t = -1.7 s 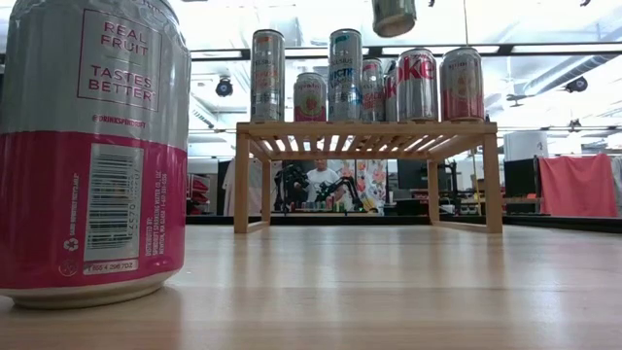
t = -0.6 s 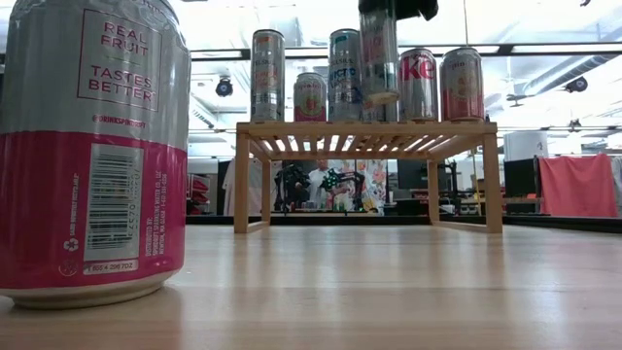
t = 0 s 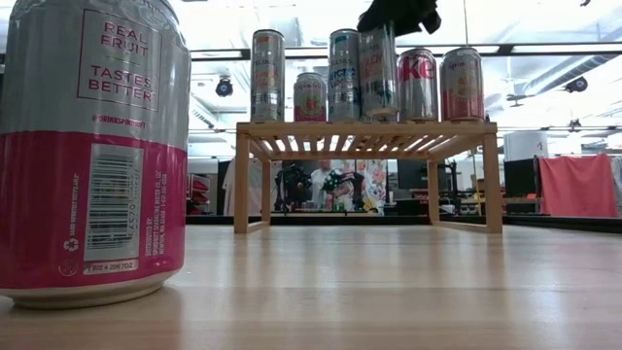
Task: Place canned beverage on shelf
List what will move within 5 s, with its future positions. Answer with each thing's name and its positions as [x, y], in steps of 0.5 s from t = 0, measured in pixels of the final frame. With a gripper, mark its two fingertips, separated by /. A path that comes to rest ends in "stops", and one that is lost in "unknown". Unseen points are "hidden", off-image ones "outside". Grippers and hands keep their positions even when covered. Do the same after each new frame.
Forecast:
robot's right gripper: [362, 27]/[373, 37] [360, 34]/[372, 43] [358, 39]/[372, 48] [358, 40]/[374, 50] [358, 21]/[376, 33] outside outside outside outside outside outside

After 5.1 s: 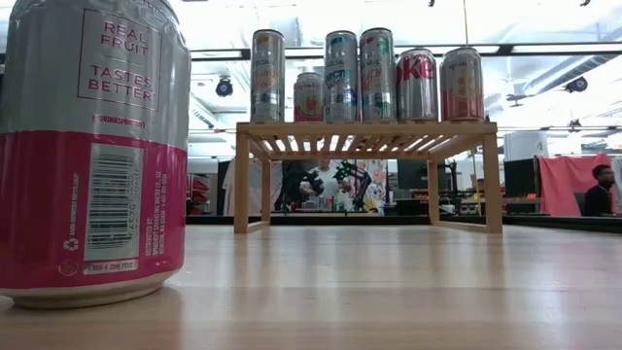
robot's right gripper: outside outside outside outside [407, 17]/[407, 17] [396, 23]/[396, 23] [401, 36]/[401, 36] [394, 38]/[394, 38] [396, 49]/[396, 49] [391, 27]/[391, 27] [366, 52]/[366, 53]

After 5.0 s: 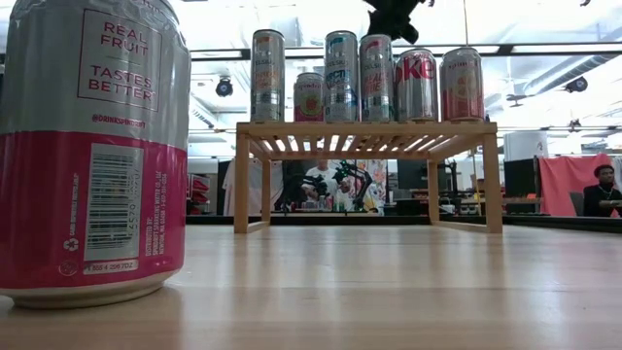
robot's right gripper: [366, 52]/[366, 53] [370, 58]/[370, 58] [371, 58]/[371, 58] [364, 54]/[365, 54] [366, 26]/[367, 27] outside outside outside outside outside outside

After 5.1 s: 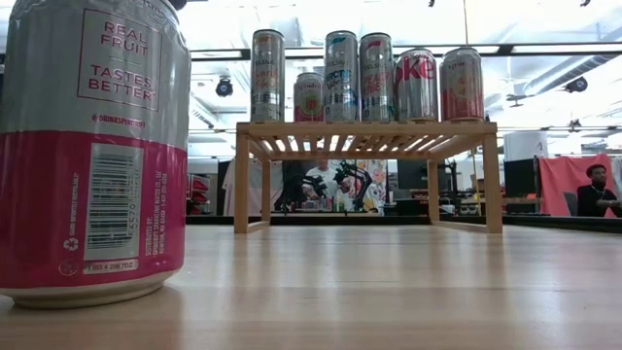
pink and silver Spindrift can: [93, 142] [92, 141] [100, 111] [158, 3] hidden hidden hidden [272, 0] [274, 0] [276, 0] [281, 0]
robot's left gripper: outside [154, 37]/outside [129, 19]/outside outside outside outside outside outside outside outside outside

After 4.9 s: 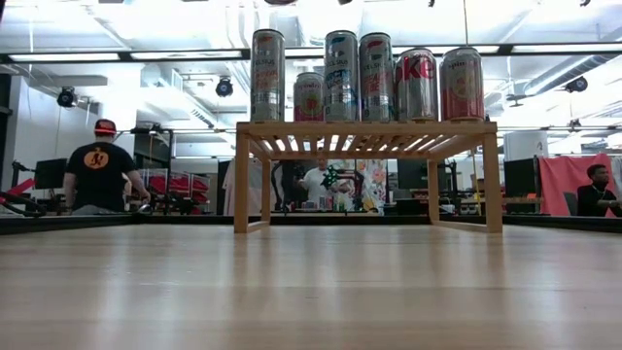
pink and silver Spindrift can: [281, 0] hidden hidden hidden hidden hidden hidden hidden [293, 0] [299, 22] [304, 52]
robot's left gripper: outside outside outside outside outside outside outside outside outside outside [302, 22]/[325, 3]

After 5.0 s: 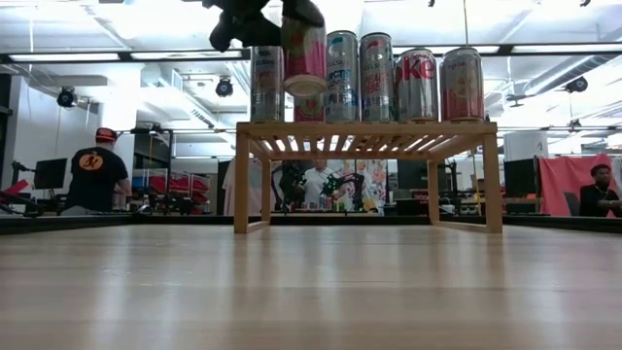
pink and silver Spindrift can: [304, 52] [299, 66] [304, 76] [306, 81] stops
robot's left gripper: [302, 22]/[325, 3] [294, 37]/[319, 23] [299, 47]/[325, 34] [300, 55]/[327, 44] [298, 56]/[328, 44] [298, 56]/[329, 44] [302, 43]/[333, 30] [305, 26]/[337, 14] outside outside [295, 21]/[295, 21]

